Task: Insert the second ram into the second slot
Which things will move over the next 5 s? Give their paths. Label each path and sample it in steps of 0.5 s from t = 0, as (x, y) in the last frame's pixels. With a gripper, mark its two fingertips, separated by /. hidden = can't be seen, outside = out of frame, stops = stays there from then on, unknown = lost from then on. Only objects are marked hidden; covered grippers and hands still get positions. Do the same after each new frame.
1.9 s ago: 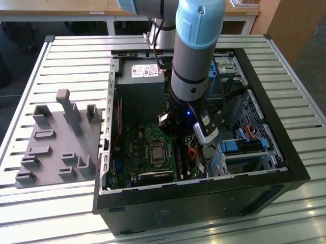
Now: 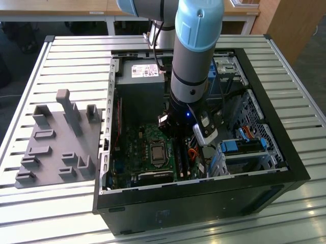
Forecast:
black RAM stick: (179, 155) (180, 151) (180, 149) (181, 147) (181, 145) (180, 144) (180, 143) (179, 142) (179, 144) stops
black robot gripper: (177, 151)/(181, 151) (178, 148)/(182, 148) (178, 145)/(182, 145) (178, 143)/(183, 143) (179, 141)/(183, 141) (178, 140)/(182, 140) (178, 140)/(182, 140) (177, 139)/(181, 139) (177, 140)/(181, 140) stops

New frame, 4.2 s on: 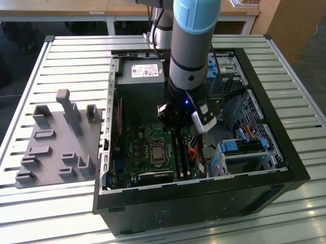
black RAM stick: (178, 144) (178, 145) (178, 145) (178, 146) (178, 146) (179, 149) (179, 151) stops
black robot gripper: (176, 141)/(180, 141) (176, 141)/(180, 141) (176, 142)/(180, 142) (176, 142)/(180, 142) (176, 143)/(180, 143) (177, 145)/(181, 145) (177, 147)/(181, 147) (177, 149)/(182, 149) (177, 147)/(183, 147) (176, 146)/(184, 146) (175, 145)/(185, 144)

